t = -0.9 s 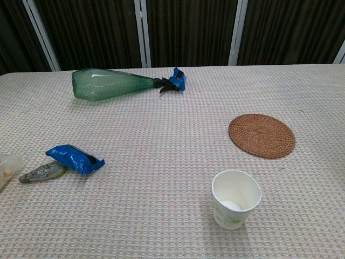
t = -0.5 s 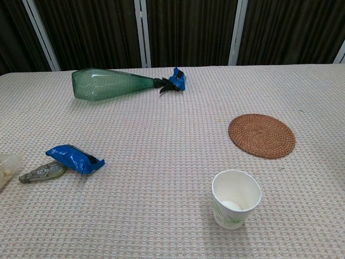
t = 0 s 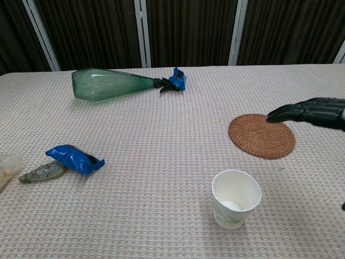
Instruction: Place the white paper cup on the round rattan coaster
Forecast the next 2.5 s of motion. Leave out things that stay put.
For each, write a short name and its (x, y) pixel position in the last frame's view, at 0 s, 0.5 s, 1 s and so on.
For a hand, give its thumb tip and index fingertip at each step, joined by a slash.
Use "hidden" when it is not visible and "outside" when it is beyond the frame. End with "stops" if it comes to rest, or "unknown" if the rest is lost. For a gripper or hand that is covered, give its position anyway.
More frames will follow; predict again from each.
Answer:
white paper cup: (235, 199) (235, 199) (236, 175) (254, 134) (277, 112) (276, 114)
five-fingered robot hand: (342, 207)/(267, 120) (281, 236)/(204, 168) (256, 196)/(206, 148) (257, 144)/(230, 112) (278, 117)/(260, 92) (282, 123)/(261, 83)

